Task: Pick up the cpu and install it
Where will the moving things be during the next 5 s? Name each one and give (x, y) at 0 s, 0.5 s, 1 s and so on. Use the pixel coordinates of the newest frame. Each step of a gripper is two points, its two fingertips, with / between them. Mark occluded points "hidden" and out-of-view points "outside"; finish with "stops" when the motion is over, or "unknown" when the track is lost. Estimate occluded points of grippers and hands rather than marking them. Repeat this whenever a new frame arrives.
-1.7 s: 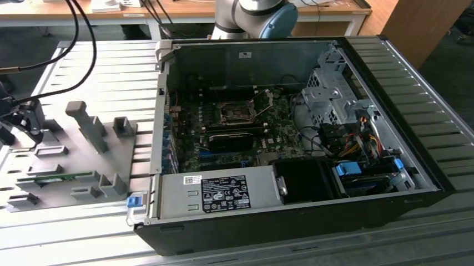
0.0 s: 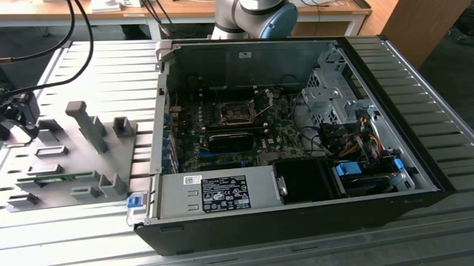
square silver CPU chip: (19, 135) (17, 134) (15, 133) (14, 131) (12, 129) (10, 126) (8, 124) (6, 121) (4, 119) (2, 116) (1, 113)
gripper: (42, 146)/(17, 148) (40, 145)/(16, 147) (39, 143)/(15, 146) (38, 142)/(13, 144) (36, 140)/(11, 142) (34, 138)/(9, 141) (32, 136)/(7, 138) (30, 134)/(4, 136) (28, 132)/(2, 134) (26, 129)/outside (24, 127)/outside

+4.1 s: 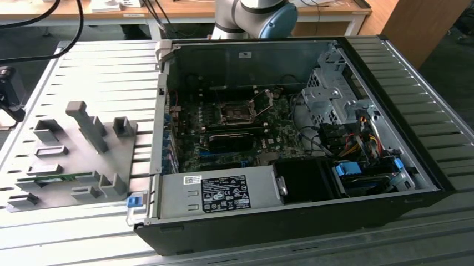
square silver CPU chip: (4, 118) (2, 115) (0, 113) (0, 110) (0, 107) hidden hidden hidden hidden hidden hidden
gripper: (28, 131)/(2, 133) (25, 129)/outside (23, 126)/outside (20, 123)/outside (18, 120)/outside (15, 117)/outside (11, 113)/outside (8, 109)/outside (4, 104)/outside (5, 103)/outside (11, 102)/outside

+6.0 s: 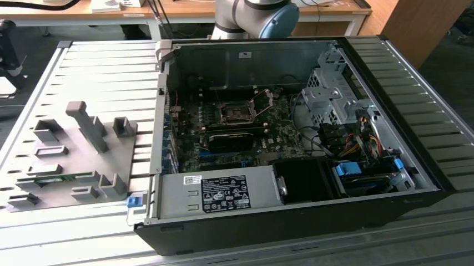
square silver CPU chip: (2, 86) (11, 86) (19, 86) (27, 86) (35, 85) (43, 85) (51, 84) (59, 84) (66, 84) (73, 83) (80, 83)
gripper: (26, 101)/outside (33, 100)/(4, 103) (40, 100)/(12, 102) (48, 99)/(20, 101) (56, 98)/(27, 101) (63, 98)/(35, 100) (70, 97)/(42, 99) (77, 96)/(50, 99) (85, 96)/(57, 98) (92, 95)/(64, 98) (99, 95)/(71, 97)

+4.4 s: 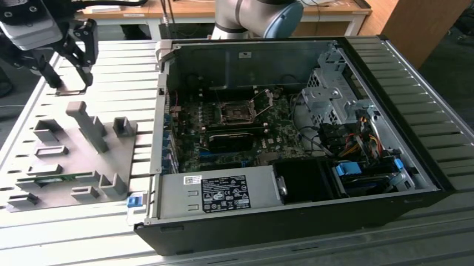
square silver CPU chip: (72, 83) (79, 83) (85, 83) (90, 83) (95, 83) (100, 83) (104, 82) (107, 82) (110, 82) (114, 81) (118, 81)
gripper: (90, 95)/(63, 98) (97, 95)/(70, 97) (104, 94)/(76, 97) (109, 94)/(82, 96) (113, 93)/(86, 96) (118, 93)/(91, 95) (122, 93)/(95, 95) (125, 92)/(98, 95) (128, 92)/(101, 94) (131, 92)/(105, 94) (135, 91)/(109, 94)

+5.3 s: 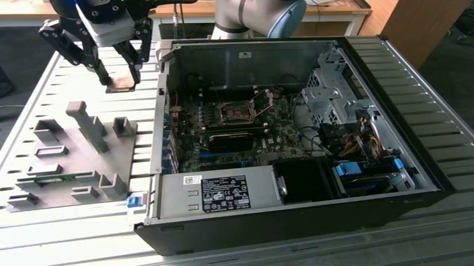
square silver CPU chip: (121, 81) (124, 81) (128, 81) (131, 81) (133, 81) (135, 80) (137, 80) (138, 80) (140, 80) (143, 79) (146, 79)
gripper: (138, 91)/(111, 93) (142, 91)/(115, 93) (145, 91)/(118, 93) (147, 90)/(121, 92) (149, 90)/(123, 92) (152, 90)/(125, 92) (153, 89)/(127, 91) (154, 89)/(128, 91) (156, 89)/(130, 91) (158, 88)/(132, 91) (161, 88)/(135, 90)

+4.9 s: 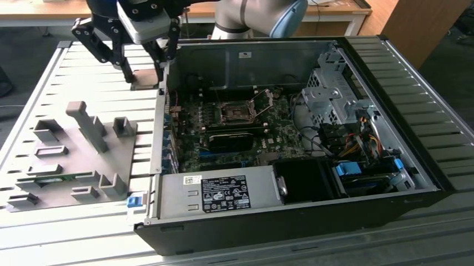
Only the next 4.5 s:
square silver CPU chip: (145, 79) (149, 79) (155, 79) (161, 78) (168, 77) (177, 77) (187, 76) (196, 76) (204, 76) (210, 75)
gripper: (160, 88)/(135, 90) (164, 88)/(138, 90) (170, 87)/(145, 89) (176, 86)/(151, 88) (183, 85)/(157, 87) (191, 84)/(166, 86) (200, 83)/(176, 85) (210, 82)/(185, 84) (216, 82)/(192, 84) (224, 81)/(200, 83)

